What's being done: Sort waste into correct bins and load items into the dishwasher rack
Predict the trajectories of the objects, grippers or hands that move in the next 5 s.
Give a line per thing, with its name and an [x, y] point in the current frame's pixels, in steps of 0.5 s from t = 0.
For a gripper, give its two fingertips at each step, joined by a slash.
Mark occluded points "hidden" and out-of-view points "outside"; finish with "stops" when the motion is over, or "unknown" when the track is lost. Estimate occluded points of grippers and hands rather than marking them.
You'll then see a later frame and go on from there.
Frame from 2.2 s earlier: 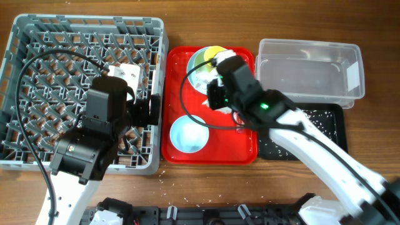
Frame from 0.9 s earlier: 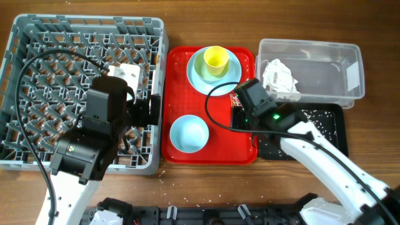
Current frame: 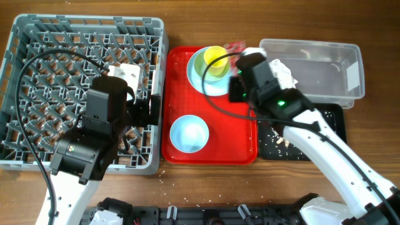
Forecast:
red wrapper: [236, 55] [292, 72] stops
yellow cup: [216, 60] [216, 60] [216, 60] [216, 60] [216, 60] [216, 60] [216, 60] [214, 62] [212, 64] [208, 55] [187, 53]
robot's left gripper: [118, 90]/[155, 96] [118, 90]/[155, 96] [118, 90]/[155, 96] [118, 90]/[155, 96] [141, 68]/[176, 81] [201, 46]/[204, 45] [225, 48]/[236, 49] [223, 59]/[226, 60] [219, 64]/[219, 64] [219, 51]/[219, 51] [170, 37]/[170, 37]
robot's right gripper: [239, 79]/[239, 79] [283, 66]/[312, 73] [273, 87]/[301, 93] [271, 94]/[302, 100] stops

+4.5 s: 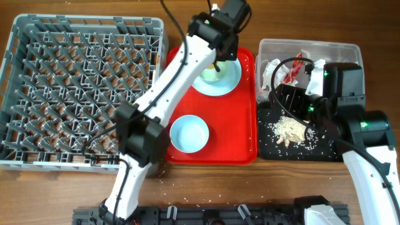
yellow cup: [208, 55] [187, 53] [166, 50] [144, 48] [136, 54] [127, 64] stops
robot's left gripper: [219, 51]/[219, 51] [170, 37]/[170, 37] [157, 30]/[157, 30] [138, 36]/[138, 36] [124, 49]/[124, 49] [87, 58]/[105, 33] [144, 39]/[144, 39] [132, 50]/[132, 50] [138, 43]/[138, 43] [98, 59]/[98, 59] [155, 83]/[179, 79]

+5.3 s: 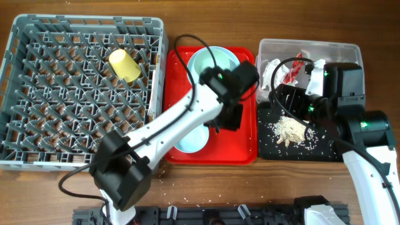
light blue bowl: [189, 134] [189, 138] [192, 127] [140, 96] [132, 91] [144, 81] [139, 89] [133, 102] [130, 109] stops
robot's left gripper: [216, 120]/[230, 123] [204, 147]/[208, 148] [211, 131]/[211, 131] [136, 78]/[136, 78] [137, 81]/[137, 81] [141, 72]/[141, 72] [151, 77]/[151, 77] [111, 97]/[118, 75] [149, 83]/[153, 82] [119, 103]/[119, 103] [152, 77]/[169, 70]

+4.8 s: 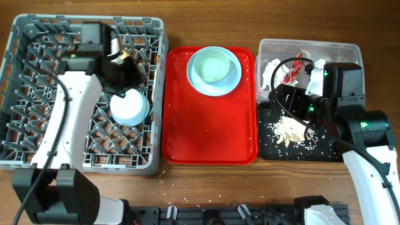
pale green bowl: [211, 66] [211, 66] [211, 66] [208, 65] [172, 38] [152, 27] [145, 46] [141, 53] stops
light blue plate: [214, 71] [214, 71] [214, 71] [214, 71] [214, 71] [214, 71] [214, 71] [214, 71] [214, 71] [212, 81] [210, 96]
robot's left gripper: [133, 84]/[142, 79] [206, 64]/[218, 62] [234, 63]/[239, 64] [225, 67]/[225, 67] outside [152, 18]/[152, 18] [132, 29]/[135, 23] [99, 33]/[111, 11] [241, 75]/[241, 75] [218, 96]/[218, 96] [197, 106]/[204, 106]

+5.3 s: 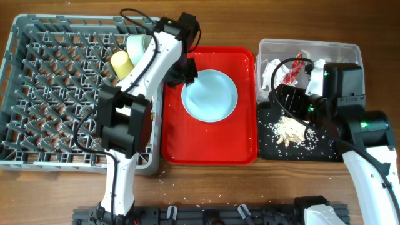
light blue plate: [210, 96] [213, 95] [215, 85] hidden hidden hidden [114, 50] stops
robot's left gripper: [177, 87]/[186, 85] [187, 95]/[195, 94] [192, 92]/[192, 92] [72, 5]/[72, 5] [53, 13]/[53, 13] [53, 19]/[82, 25] [113, 28]/[147, 20] [119, 28]/[151, 20] stops

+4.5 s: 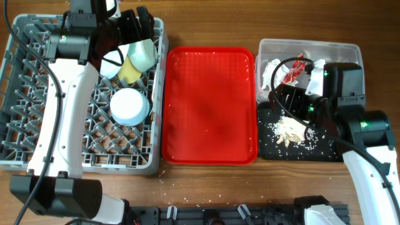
robot's left gripper: [119, 28]/[152, 20] [119, 28]/[152, 20] [119, 28]/[152, 21] [119, 28]/[152, 21] [119, 28]/[152, 21] [94, 19]/[134, 13] outside/[50, 190] [70, 126]/[111, 128] [94, 108]/[129, 113] [100, 121]/[130, 117] [99, 122]/[130, 117]
robot's right gripper: [270, 95]/[301, 101] [271, 94]/[302, 100] [289, 112]/[331, 97] [272, 119]/[305, 111] stops

